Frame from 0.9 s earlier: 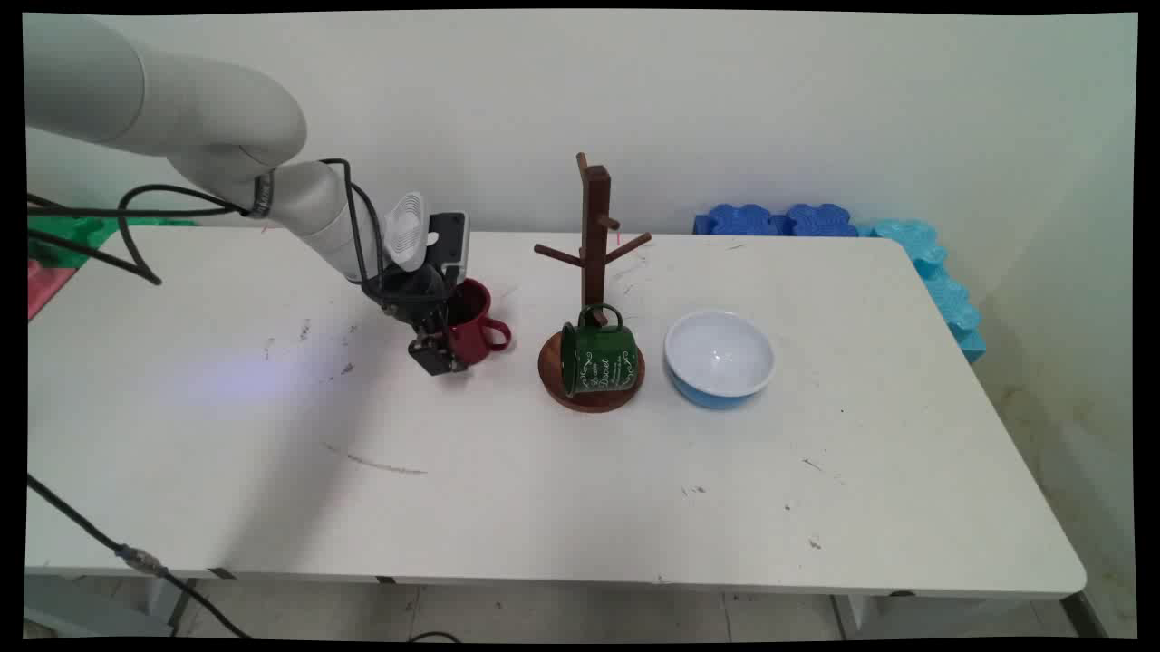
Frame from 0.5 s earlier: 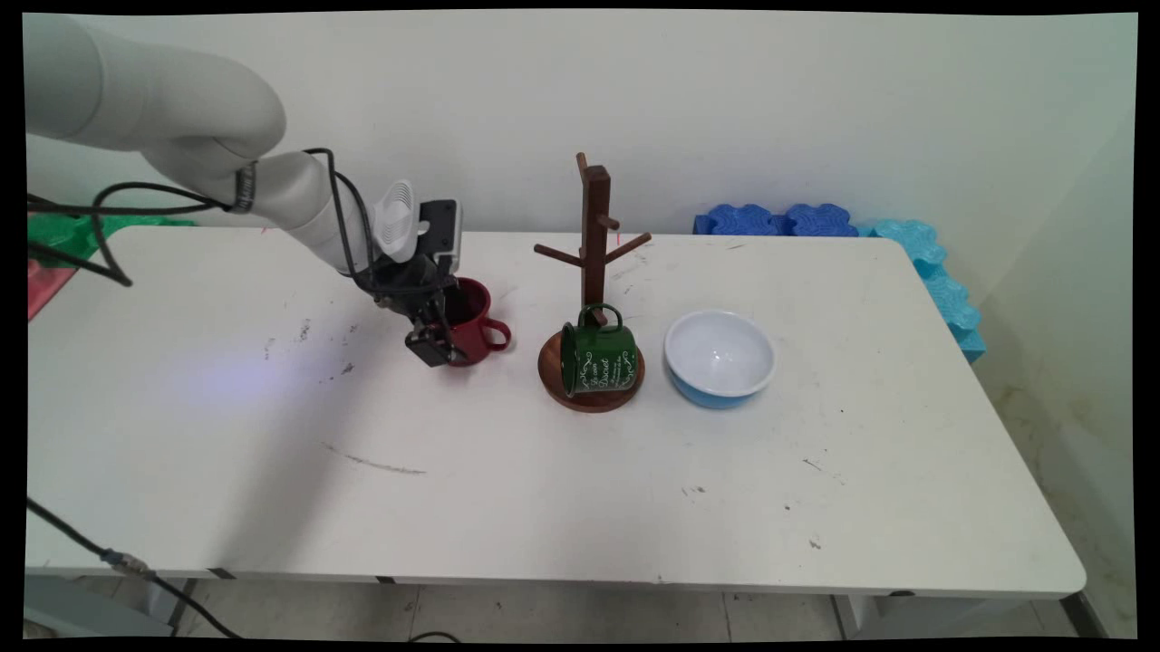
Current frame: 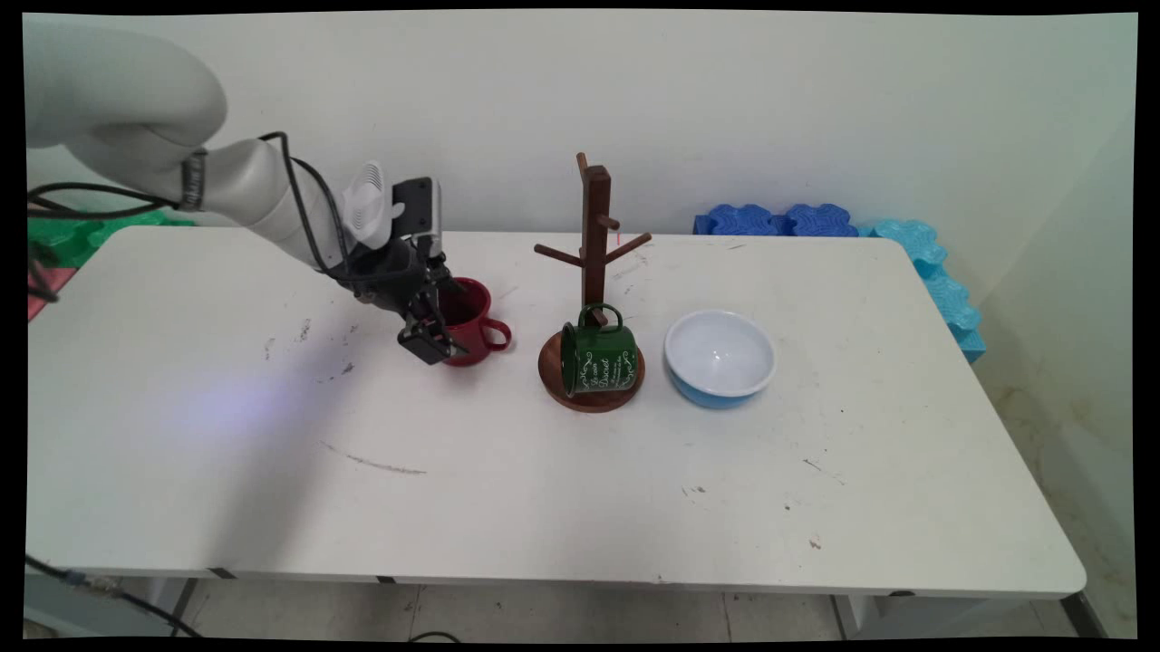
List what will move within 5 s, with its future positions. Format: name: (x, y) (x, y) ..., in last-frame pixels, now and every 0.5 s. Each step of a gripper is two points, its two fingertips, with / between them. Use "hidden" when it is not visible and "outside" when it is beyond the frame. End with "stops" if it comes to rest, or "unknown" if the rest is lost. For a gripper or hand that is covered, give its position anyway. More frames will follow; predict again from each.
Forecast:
robot gripper: (455, 353)/(457, 297) (465, 353)/(465, 297) (506, 357)/(495, 304) (544, 361)/(526, 320) (573, 364)/(551, 331) (600, 375)/(576, 341) (619, 382)/(593, 346) (625, 381)/(611, 359) (624, 378)/(617, 366) stops

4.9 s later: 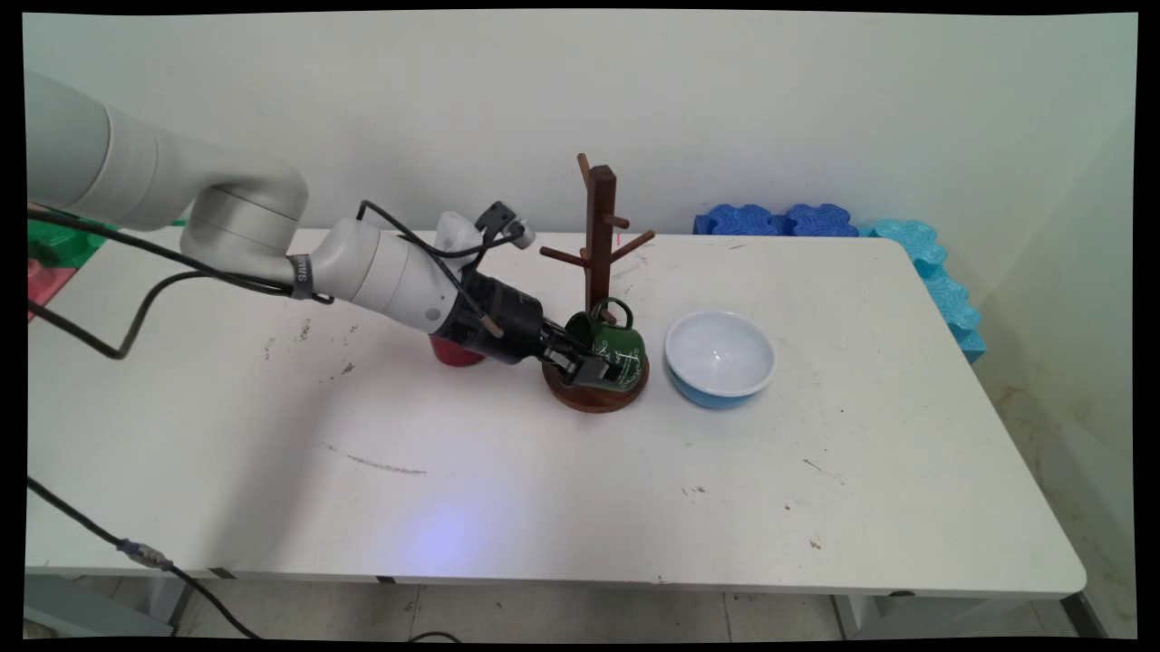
green patterned mug: (607, 348) (608, 344) (611, 345) (609, 355) (598, 362) (570, 365) (525, 364) (480, 363) (449, 364) (426, 366) (416, 366)
robot gripper: (618, 373)/(614, 362) (616, 370)/(613, 359) (614, 373)/(612, 362) (608, 384)/(608, 373) (593, 392)/(594, 381) (561, 395)/(564, 385) (514, 393)/(517, 383) (466, 390)/(470, 381) (433, 391)/(437, 382) (408, 395)/(411, 386) (398, 396)/(402, 387)

